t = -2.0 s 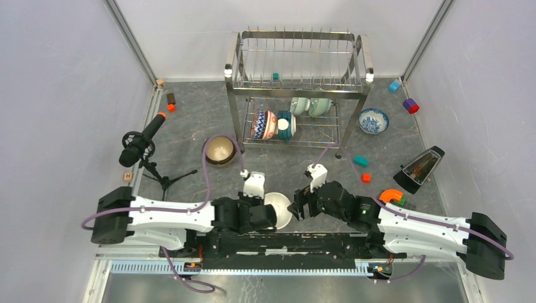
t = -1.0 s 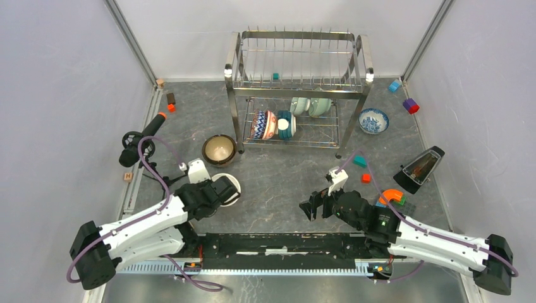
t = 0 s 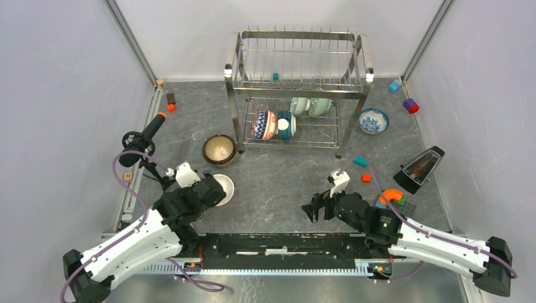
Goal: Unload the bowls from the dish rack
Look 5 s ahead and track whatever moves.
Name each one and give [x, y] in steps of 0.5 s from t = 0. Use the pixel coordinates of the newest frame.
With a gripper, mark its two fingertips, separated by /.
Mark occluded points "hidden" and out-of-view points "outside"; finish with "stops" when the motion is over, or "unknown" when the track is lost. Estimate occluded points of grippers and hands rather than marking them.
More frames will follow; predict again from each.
teal bowl with white interior: [286, 125] [286, 125] [286, 125] [286, 125] [286, 125] [286, 124] [286, 123] [287, 122] [287, 120] [297, 125] [306, 129]
robot's left gripper: [199, 201]/[219, 188] [203, 187]/[226, 180] [236, 169]/[260, 174] [263, 157]/[284, 161] [272, 142]/[289, 141] [278, 129]/[294, 128] [285, 129]/[293, 128] [288, 126]/[294, 126] [291, 122]/[295, 122] [297, 122]/[300, 122] [306, 121]/[306, 121]
robot's right gripper: [302, 206]/[321, 196] [304, 201]/[323, 191] [307, 188]/[328, 179] [308, 176]/[332, 168] [312, 185]/[334, 177] [312, 188]/[333, 180] [313, 187]/[334, 179] stops

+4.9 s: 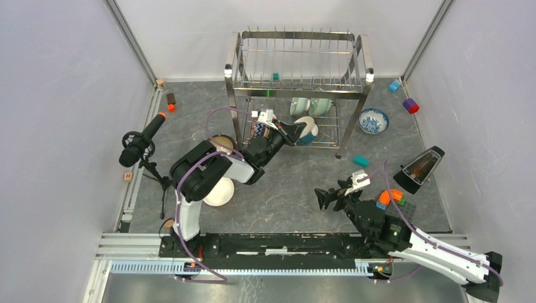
teal bowl with white interior: [306, 130] [311, 127] [311, 126] [311, 126] [309, 126] [307, 126] [302, 123] [297, 123] [292, 142] [279, 171] [270, 197]
robot's left gripper: [306, 123]/[306, 123] [305, 122]/[306, 122] [308, 130]/[321, 137] [308, 129]/[321, 140] [314, 131]/[320, 138] [318, 138]/[319, 140] [314, 135]/[315, 137] [315, 124]/[316, 125] [311, 150]/[312, 152] [294, 191]/[295, 193] [278, 217]/[278, 218]
robot's right gripper: [316, 189]/[337, 181] [316, 189]/[338, 181] [318, 189]/[339, 182] [317, 191]/[337, 184] [317, 191]/[337, 184] [317, 191]/[337, 184] [317, 191]/[337, 184] [319, 189]/[339, 183] [325, 182]/[346, 176] [321, 178]/[344, 169] [301, 190]/[322, 177]

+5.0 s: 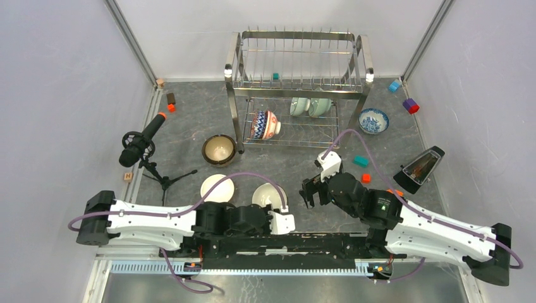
teal bowl with white interior: [270, 199] [271, 208] [272, 209] [276, 208] [276, 208] [276, 208] [276, 208] [276, 208] [280, 207] [303, 200] [338, 186]
robot's left gripper: [277, 217]/[278, 219] [274, 226]/[274, 228] [275, 227]/[275, 228] [281, 218]/[281, 229] [282, 204]/[285, 231] [263, 183]/[278, 208] [235, 179]/[258, 190] [227, 182]/[250, 189] [228, 184]/[251, 191] [231, 184]/[254, 191] [236, 185]/[259, 192]
robot's right gripper: [300, 190]/[322, 177] [298, 190]/[319, 178] [304, 186]/[326, 176] [305, 188]/[327, 179] [306, 188]/[328, 179] [301, 182]/[323, 172] [284, 206]/[298, 195] [282, 202]/[290, 195] [289, 200]/[292, 198] [314, 191]/[314, 191] [356, 189]/[356, 189]

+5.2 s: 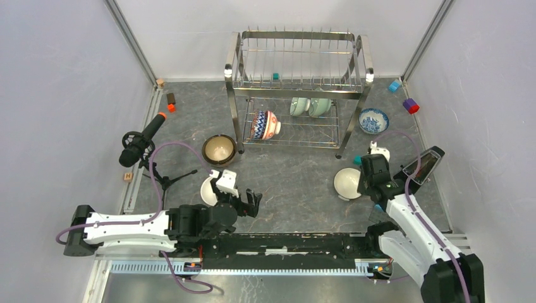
teal bowl with white interior: [349, 183] [358, 179] [360, 178] [361, 178] [362, 177] stops
robot's left gripper: [238, 186]/[260, 193] [239, 187]/[262, 193] [239, 187]/[262, 193] [240, 187]/[263, 194] [245, 178]/[269, 186] [248, 163]/[272, 167] [251, 152]/[274, 155] [250, 142]/[273, 142] [256, 134]/[279, 137] [266, 123]/[289, 130] [262, 121]/[284, 127]
robot's right gripper: [365, 186]/[365, 186] [375, 184]/[375, 184] [373, 179]/[383, 183] [358, 170]/[375, 174] [331, 165]/[344, 160] [318, 168]/[329, 162] [315, 175]/[326, 169] [318, 175]/[330, 169] [317, 181]/[329, 174] stops

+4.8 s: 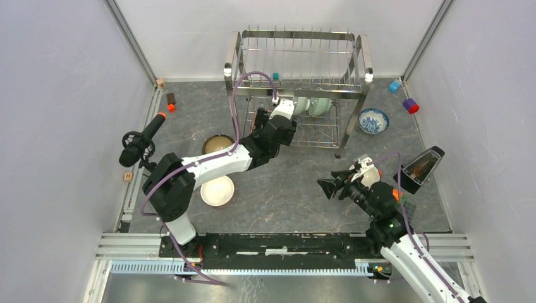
robot's left gripper: [263, 122]/[284, 128] [263, 121]/[285, 127] [259, 119]/[281, 125] [246, 117]/[265, 121] [253, 121]/[271, 124] [260, 117]/[279, 122] [263, 115]/[279, 120] [263, 114]/[277, 117] [262, 114]/[278, 120] [257, 123]/[274, 128] [255, 118]/[276, 123]

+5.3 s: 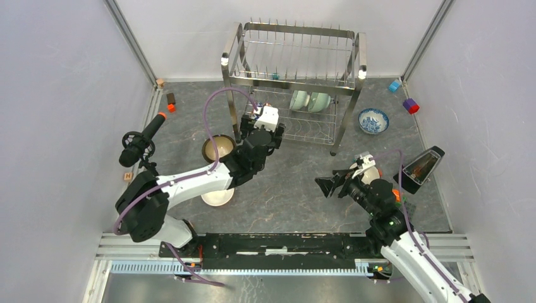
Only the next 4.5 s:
robot's left gripper: [251, 122]/[274, 127] [250, 122]/[271, 127] [253, 113]/[272, 116] [251, 114]/[268, 117] [253, 111]/[267, 112] [258, 113]/[273, 114] [258, 119]/[275, 121] [263, 117]/[278, 119] stops

